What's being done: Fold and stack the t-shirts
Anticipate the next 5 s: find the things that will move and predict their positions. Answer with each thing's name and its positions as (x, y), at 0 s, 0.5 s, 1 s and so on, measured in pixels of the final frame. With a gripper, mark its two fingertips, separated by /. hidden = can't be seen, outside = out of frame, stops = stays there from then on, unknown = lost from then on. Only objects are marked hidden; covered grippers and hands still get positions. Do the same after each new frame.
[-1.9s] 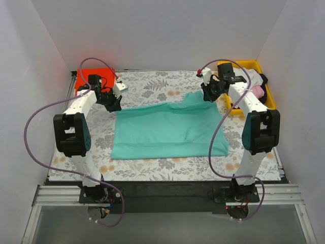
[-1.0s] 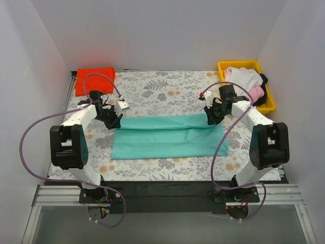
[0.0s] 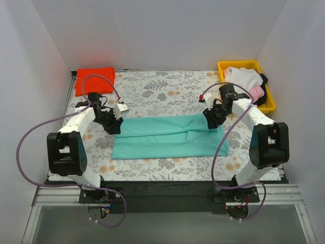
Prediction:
robot's left gripper: (119, 128)/(121, 133) (157, 113)/(162, 116) (184, 115)/(190, 116) (191, 119)/(193, 120) (190, 125)/(191, 125) (190, 127)/(190, 128) (178, 121)/(180, 122) (192, 125)/(193, 125) (187, 138)/(187, 139) (171, 118)/(172, 119) (130, 96)/(133, 95)
robot's right gripper: (209, 128)/(212, 124) (205, 123)/(211, 120) (204, 123)/(208, 122) (205, 121)/(207, 120) (208, 124)/(208, 124) (211, 134)/(211, 134) (214, 135)/(215, 132) (209, 124)/(210, 124) (213, 138)/(214, 137) (209, 135)/(210, 134) (205, 121)/(206, 120)

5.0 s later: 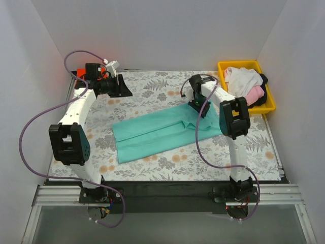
teal t-shirt: (168, 131) (158, 116) (158, 116) (170, 129) (177, 135) (177, 135) (171, 120) (163, 113) stops
robot's left gripper: (128, 95)/(132, 94) (125, 113)/(129, 114) (135, 127)/(138, 130) (157, 149)/(159, 152) (167, 111)/(170, 113) (162, 129)/(164, 129) (155, 114)/(157, 114) (150, 107)/(156, 106) (139, 76)/(150, 89) (138, 147)/(139, 161) (141, 150)/(140, 161)
robot's right gripper: (203, 117)/(203, 116) (175, 87)/(177, 84) (196, 75)/(200, 72) (204, 99)/(208, 97) (192, 110)/(194, 109) (191, 125)/(192, 124) (182, 109)/(182, 109) (178, 98)/(183, 95) (182, 83)/(191, 66) (181, 159)/(180, 148) (178, 156)/(177, 148)

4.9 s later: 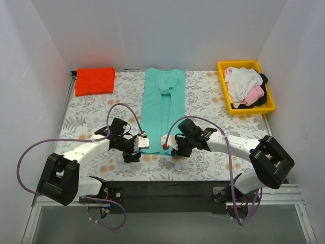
robot's left gripper: (141, 150)/(140, 161) (143, 150)/(142, 158) (143, 147)/(142, 155) (144, 143)/(144, 150) (145, 146)/(144, 152) (147, 148)/(147, 150) (149, 154)/(148, 155) (150, 129)/(150, 130) (148, 111)/(148, 112) stops
robot's right gripper: (178, 155)/(177, 148) (178, 159)/(177, 149) (176, 152)/(176, 152) (177, 151)/(177, 151) (177, 151)/(177, 151) (178, 151)/(178, 151) (185, 157)/(185, 157) (181, 129)/(181, 129) (180, 112)/(180, 112) (178, 107)/(178, 107) (177, 108)/(177, 108)

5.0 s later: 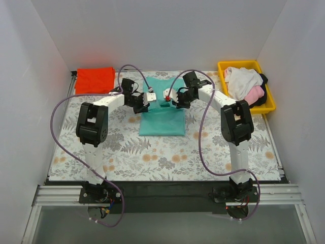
robot's left gripper: (148, 110)/(148, 111) (142, 94)/(145, 101) (151, 128)/(154, 134) (148, 131)/(151, 137) (144, 126)/(146, 133) (145, 131)/(146, 139) (144, 134)/(144, 142) (143, 135)/(144, 142) (144, 133)/(144, 134) (145, 127)/(145, 128) (145, 117)/(145, 118)
robot's right gripper: (177, 108)/(177, 108) (179, 95)/(179, 90) (173, 125)/(174, 122) (179, 133)/(179, 132) (182, 126)/(183, 122) (180, 133)/(180, 127) (180, 135)/(179, 130) (180, 136)/(179, 132) (180, 134)/(180, 134) (181, 122)/(181, 122) (185, 112)/(185, 112)

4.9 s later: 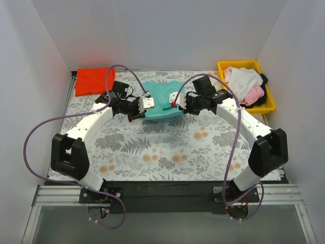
teal t-shirt: (162, 100) (162, 130) (162, 137) (162, 140) (160, 146) (160, 146) (160, 146) (160, 146) (160, 146) (160, 144) (160, 143)
robot's left gripper: (145, 116)/(145, 117) (142, 127)/(142, 129) (142, 126)/(142, 127) (142, 133)/(142, 134) (147, 124)/(148, 132) (158, 135)/(158, 142) (158, 136)/(158, 142) (159, 132)/(160, 140) (160, 137)/(160, 138) (162, 128)/(162, 129) (161, 124)/(161, 125)
robot's right gripper: (184, 111)/(184, 111) (188, 130)/(188, 130) (183, 124)/(183, 124) (180, 134)/(180, 134) (177, 119)/(178, 116) (163, 121)/(163, 121) (160, 126)/(160, 126) (161, 131)/(161, 131) (161, 133)/(161, 133) stops

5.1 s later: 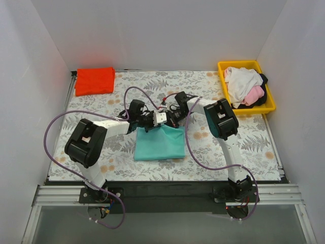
teal t-shirt: (160, 143) (160, 143) (160, 142) (160, 140) (161, 137) (161, 137) (161, 137) (161, 137) (161, 137) (161, 137) (162, 132)
robot's left gripper: (161, 125)/(161, 126) (161, 123)/(161, 124) (161, 123)/(161, 124) (160, 119)/(160, 121) (156, 108)/(160, 116) (145, 112)/(149, 114) (143, 116)/(148, 116) (143, 119)/(145, 120) (144, 119)/(145, 119) (144, 119)/(144, 120) (142, 117)/(142, 117)
robot's right gripper: (162, 135)/(162, 135) (161, 124)/(161, 124) (161, 128)/(161, 128) (162, 127)/(162, 127) (166, 122)/(166, 121) (171, 107)/(175, 102) (179, 120)/(183, 115) (179, 123)/(183, 119) (180, 125)/(184, 122) (183, 123)/(183, 123) (184, 114)/(184, 114)

